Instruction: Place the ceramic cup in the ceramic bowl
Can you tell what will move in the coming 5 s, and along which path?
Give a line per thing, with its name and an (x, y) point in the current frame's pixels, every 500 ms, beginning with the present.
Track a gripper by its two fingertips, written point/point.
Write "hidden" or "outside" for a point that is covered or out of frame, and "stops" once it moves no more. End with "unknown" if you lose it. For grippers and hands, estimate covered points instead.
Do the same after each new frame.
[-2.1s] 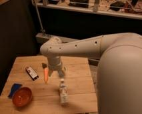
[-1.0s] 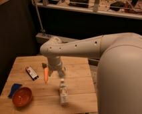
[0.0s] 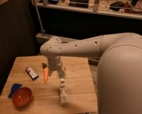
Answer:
blue-gray ceramic cup: (61, 72) (61, 72) (61, 72) (61, 72) (61, 72) (61, 72) (61, 72) (61, 72) (61, 72) (61, 71) (57, 68)
robot's right gripper: (50, 76)/(64, 74) (50, 76)/(64, 74) (50, 76)/(64, 74) (50, 76)/(64, 74) (51, 71)/(64, 69) (49, 64)/(62, 62) (47, 64)/(60, 62) (47, 67)/(59, 65) (49, 72)/(60, 70) (52, 75)/(58, 74) (53, 69)/(53, 69)

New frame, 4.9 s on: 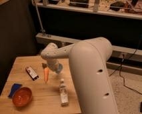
blue-gray ceramic cup: (59, 69) (51, 66) (36, 69) (25, 77) (23, 83) (22, 87) (21, 91) (20, 94) (21, 94) (23, 94) (22, 94)
robot's right gripper: (53, 70)/(54, 70) (45, 69)/(46, 69) (31, 73)/(32, 72) (20, 83)/(20, 82) (20, 89)/(20, 88) (18, 93)/(19, 92) (17, 98)/(18, 97) (16, 103)/(17, 100) (15, 108)/(20, 94) (15, 109)/(21, 91) (15, 104)/(22, 86)

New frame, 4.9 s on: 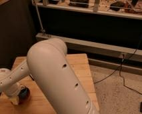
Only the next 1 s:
blue-gray ceramic cup: (23, 94) (20, 96) (20, 96)
robot's right gripper: (14, 107)/(22, 89) (14, 98)/(23, 81) (14, 94)/(25, 78)

